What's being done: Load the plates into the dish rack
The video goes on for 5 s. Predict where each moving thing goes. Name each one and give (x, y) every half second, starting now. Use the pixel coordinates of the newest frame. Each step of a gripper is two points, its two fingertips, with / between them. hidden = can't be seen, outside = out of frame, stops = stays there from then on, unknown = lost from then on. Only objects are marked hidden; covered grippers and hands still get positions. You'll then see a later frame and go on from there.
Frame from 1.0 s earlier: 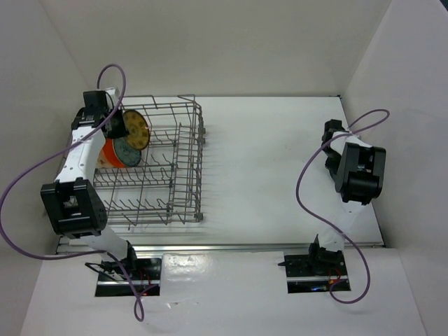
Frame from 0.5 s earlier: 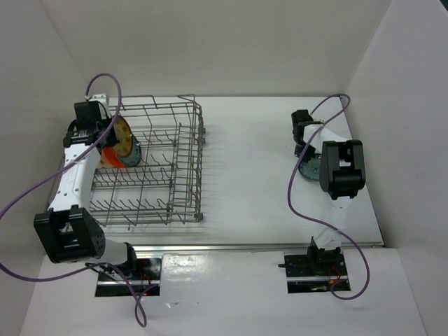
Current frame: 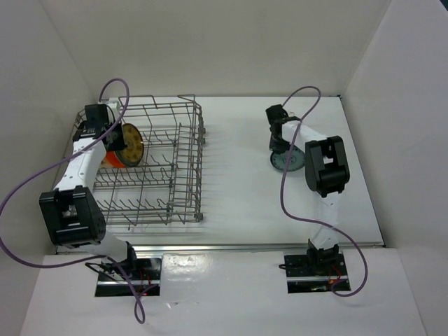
blue floral plate: (288, 158) (267, 146) (265, 144) (265, 144) (265, 144) (265, 143) (255, 141) (247, 93) (218, 110) (164, 97) (138, 115)
robot's left gripper: (121, 147)/(122, 146) (129, 151)/(130, 151) (122, 150)/(140, 149) (114, 109)/(139, 111) (132, 118)/(153, 120) (137, 118)/(157, 119) (142, 121)/(162, 121) (185, 109)/(199, 113) (208, 107)/(209, 108) (172, 92)/(172, 92) (125, 114)/(125, 114)
robot's right gripper: (279, 153)/(279, 153) (259, 151)/(259, 151) (256, 140)/(259, 140) (296, 119)/(314, 125) (279, 141)/(293, 148) (273, 139)/(283, 143) (272, 140)/(272, 140) (267, 86)/(267, 86) (234, 99)/(234, 99) (241, 104)/(260, 100) (263, 104)/(286, 105)

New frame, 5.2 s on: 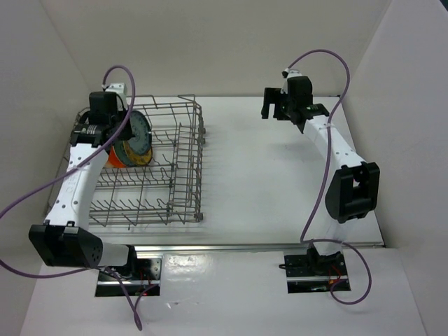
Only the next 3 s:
blue floral plate: (137, 132) (136, 135) (143, 143) (148, 147) stops
robot's left gripper: (128, 130)/(128, 130) (125, 132)/(125, 132) (137, 142)/(137, 142) (140, 144)/(145, 145) (130, 140)/(150, 141) (120, 125)/(147, 126) (125, 129)/(151, 130)
robot's right gripper: (263, 112)/(285, 112) (261, 116)/(282, 116) (259, 115)/(281, 116) (258, 115)/(278, 116) (257, 116)/(278, 117) (262, 106)/(283, 107) (265, 99)/(287, 101)

